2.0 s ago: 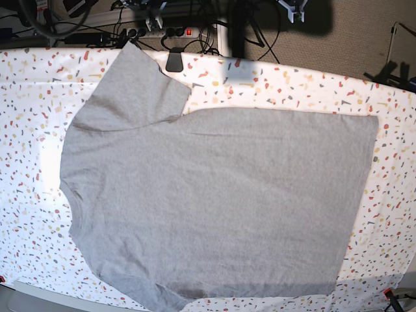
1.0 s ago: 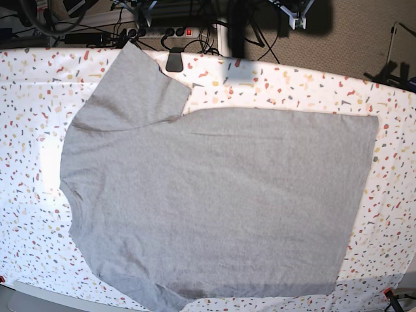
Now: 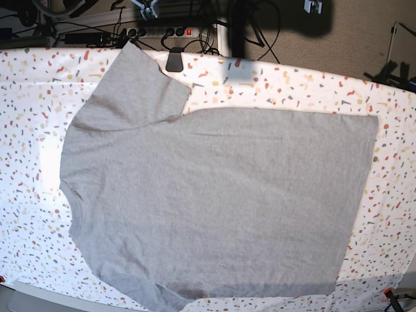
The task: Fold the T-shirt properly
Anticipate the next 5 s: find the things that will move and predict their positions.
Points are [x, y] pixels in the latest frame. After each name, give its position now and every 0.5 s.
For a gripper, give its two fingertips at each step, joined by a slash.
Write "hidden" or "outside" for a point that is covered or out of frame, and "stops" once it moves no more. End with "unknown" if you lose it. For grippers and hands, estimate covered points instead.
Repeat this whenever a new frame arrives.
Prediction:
robot's left gripper: [300, 0]/outside [306, 4]/outside [337, 51]/[326, 41] [357, 116]/[346, 102] [377, 135]/[369, 121] [366, 134]/[359, 120] [363, 131]/[362, 130] [363, 131]/[362, 130] [363, 131]/[362, 130] [366, 133]/[366, 133] [367, 134]/[367, 133]
robot's right gripper: outside outside [98, 39]/[96, 40] [96, 49]/[79, 63] [91, 52]/[73, 65] [87, 51]/[69, 64] [87, 57]/[68, 70] [74, 73]/[56, 92] [109, 71]/[98, 90] [100, 85]/[91, 103] [115, 85]/[109, 103]

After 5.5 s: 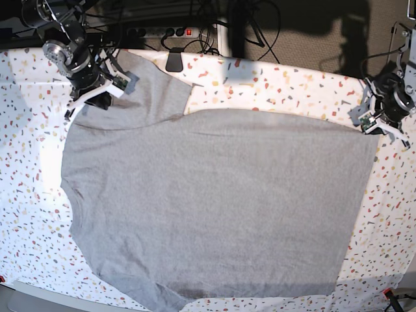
grey T-shirt: [207, 192] [205, 189] [202, 166] [200, 170] [199, 175] [198, 179] [198, 184] [198, 189] stops
robot's left gripper: [366, 134]/[366, 134] [376, 145]/[376, 144] [372, 113]/[371, 112] [378, 103]/[378, 102] [389, 134]/[388, 133] [371, 151]/[370, 150] [361, 174]/[361, 173] [360, 182]/[359, 181] [370, 188]/[359, 180] [383, 168]/[374, 156] [367, 145]/[360, 132]
robot's right gripper: [116, 86]/[115, 88] [111, 81]/[111, 82] [101, 52]/[100, 54] [96, 42]/[95, 43] [96, 95]/[95, 96] [88, 124]/[87, 125] [97, 136]/[96, 137] [98, 149]/[97, 150] [103, 146]/[90, 156] [110, 130]/[98, 141] [115, 106]/[102, 118]

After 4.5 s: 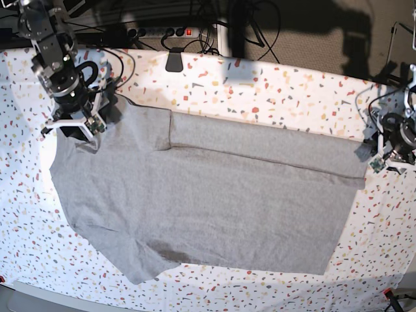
grey T-shirt: [198, 189] [198, 189] [198, 189] [198, 189] [198, 189] [198, 189] [198, 189] [198, 189] [203, 185] [209, 162] [211, 154]
robot's left gripper: [383, 168]/[374, 156] [367, 145]/[360, 132] [365, 148]/[362, 142] [359, 138]/[359, 138] [354, 139]/[354, 138] [354, 139]/[354, 138] [354, 139]/[354, 138] [354, 139]/[354, 138] [378, 157]/[378, 156] [385, 125]/[384, 125] [385, 104]/[385, 103]
robot's right gripper: [110, 130]/[98, 141] [115, 106]/[102, 118] [122, 98]/[108, 110] [118, 88]/[105, 100] [111, 83]/[99, 95] [98, 90]/[88, 101] [84, 83]/[74, 94] [86, 96]/[85, 97] [82, 89]/[81, 90] [73, 65]/[72, 66] [73, 61]/[72, 62]

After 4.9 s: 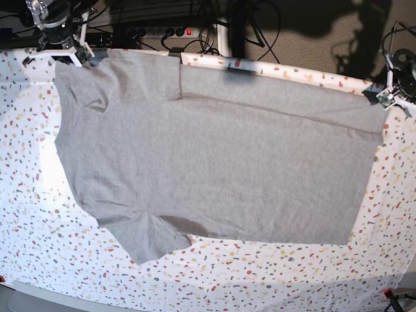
robot's left gripper: [384, 105]/[384, 104] [387, 102]/[386, 102] [386, 95]/[386, 95] [403, 111]/[396, 101] [415, 146]/[407, 137] [404, 194]/[394, 190] [400, 220]/[391, 221] [378, 218]/[368, 218] [379, 220]/[369, 220] [372, 199]/[362, 199] [359, 196]/[358, 196]
robot's right gripper: [73, 61]/[72, 62] [73, 61]/[72, 62] [72, 62]/[71, 63] [84, 65]/[69, 76] [70, 89]/[53, 98] [83, 135]/[66, 141] [86, 168]/[72, 169] [87, 167]/[73, 168] [87, 163]/[73, 165] [87, 158]/[73, 160] [87, 159]/[73, 161]

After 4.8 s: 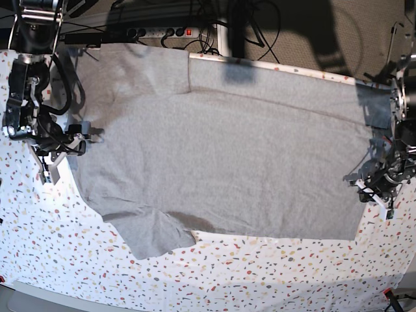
robot's left gripper: [366, 196]/[359, 196] [362, 201]/[361, 201] [355, 202]/[354, 202] [354, 202]/[353, 202] [355, 203]/[354, 203] [355, 203]/[354, 203] [354, 202]/[353, 202] [354, 202]/[353, 202] [354, 202]/[353, 202] [335, 204]/[335, 204] [354, 208]/[353, 208]
robot's right gripper: [87, 158]/[73, 160] [86, 169]/[72, 170] [87, 196]/[69, 196] [86, 191]/[68, 192] [96, 190]/[85, 191] [102, 197]/[87, 199] [103, 209]/[87, 210] [102, 197]/[86, 199] [95, 198]/[94, 198] [96, 199]/[95, 199] [98, 213]/[97, 214]

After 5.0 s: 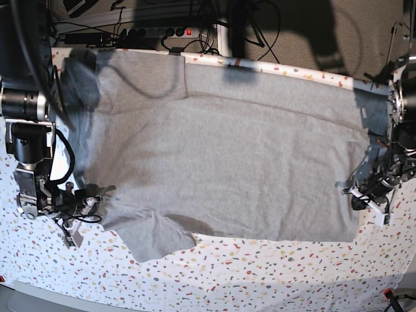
grey T-shirt: [216, 153] [218, 153] [219, 153] [220, 148] [220, 137] [221, 125] [222, 121] [222, 119] stops
robot's left gripper: [355, 208]/[355, 208] [360, 210]/[359, 210] [365, 204]/[364, 204] [362, 221]/[361, 221] [385, 205]/[384, 205] [388, 186]/[387, 186] [401, 157]/[400, 157] [401, 148]/[400, 148] [410, 150]/[394, 146] [415, 154]/[399, 152] [401, 153]/[385, 151]
robot's right gripper: [98, 213]/[97, 214] [100, 227]/[99, 227] [95, 211]/[93, 212] [94, 199]/[93, 200] [101, 188]/[100, 189] [65, 167]/[64, 168] [80, 147]/[78, 147] [83, 136]/[81, 137] [91, 136]/[72, 143] [117, 176]/[99, 182] [142, 180]/[126, 183]

